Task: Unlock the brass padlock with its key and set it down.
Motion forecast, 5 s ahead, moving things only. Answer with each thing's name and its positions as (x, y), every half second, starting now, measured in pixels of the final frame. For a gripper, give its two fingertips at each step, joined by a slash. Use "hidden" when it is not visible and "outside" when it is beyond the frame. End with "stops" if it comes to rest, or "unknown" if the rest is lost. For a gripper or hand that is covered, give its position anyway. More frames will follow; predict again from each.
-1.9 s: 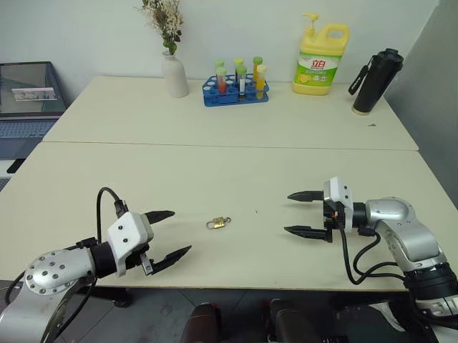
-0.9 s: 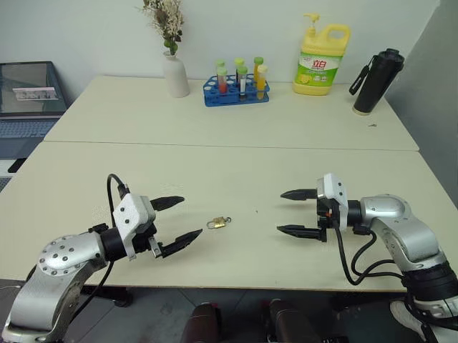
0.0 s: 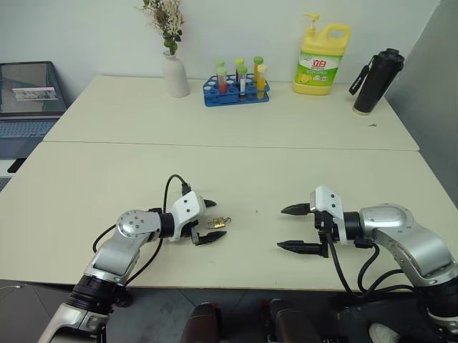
brass padlock: (216, 223) (219, 224) (242, 197) (255, 194) (256, 192) (256, 194) (256, 197) (255, 200) (254, 200) (254, 200) (256, 197)
small silver key: (227, 220) (229, 222) (254, 195) (269, 194) (270, 192) (270, 194) (269, 197) (269, 201) (267, 200) (268, 200) (270, 197)
left gripper: (217, 204)/(227, 232) (225, 219)/(228, 229) (251, 189)/(252, 203) (267, 188)/(264, 201) (268, 186)/(266, 198) (268, 187)/(266, 198) (268, 190)/(266, 201) (267, 194)/(265, 205) (266, 194)/(264, 205) (266, 194)/(264, 205) (268, 190)/(266, 202)
right gripper: (281, 212)/(276, 244) (279, 209)/(276, 242) (294, 192)/(284, 222) (292, 185)/(282, 212) (275, 181)/(266, 203) (271, 188)/(267, 198) (268, 196)/(267, 198) (267, 200)/(267, 202) (266, 200)/(266, 202) (271, 192)/(267, 200) (272, 187)/(265, 205)

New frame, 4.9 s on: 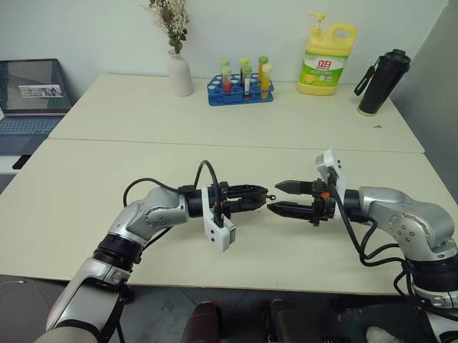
brass padlock: (256, 197) (256, 197) (259, 193) (261, 189) (263, 186) (261, 187) (260, 187) (260, 186) (260, 186) (260, 186) (260, 201)
small silver key: (270, 197) (270, 197) (272, 194) (275, 191) (276, 189) (275, 189) (274, 189) (275, 189) (275, 190) (275, 190) (274, 205)
left gripper: (268, 190)/(266, 202) (268, 189)/(266, 202) (258, 175)/(260, 191) (249, 161)/(255, 180) (239, 152)/(243, 161) (250, 170)/(251, 174) (256, 188)/(256, 191) (258, 185)/(258, 188) (258, 179)/(258, 182) (258, 176)/(258, 179) (238, 193)/(239, 218)
right gripper: (275, 186)/(267, 206) (260, 191)/(256, 199) (263, 189)/(260, 196) (266, 186)/(263, 193) (268, 185)/(265, 191) (266, 185)/(263, 192) (266, 184)/(262, 192) (266, 184)/(262, 192) (266, 185)/(263, 193) (266, 186)/(263, 194) (266, 201)/(263, 208)

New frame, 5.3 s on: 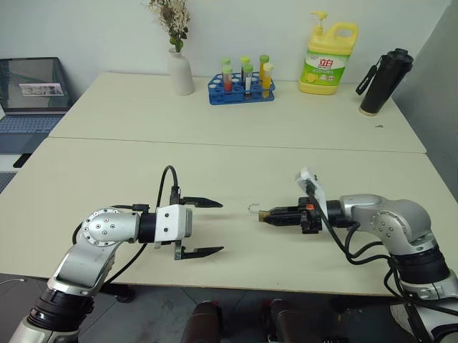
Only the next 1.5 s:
left gripper: (223, 206)/(224, 247) (226, 206)/(227, 246) (225, 204)/(229, 244) (210, 199)/(219, 234)
right gripper: (267, 212)/(263, 219) (261, 214)/(256, 220) (270, 210)/(261, 222) (291, 195)/(283, 220)

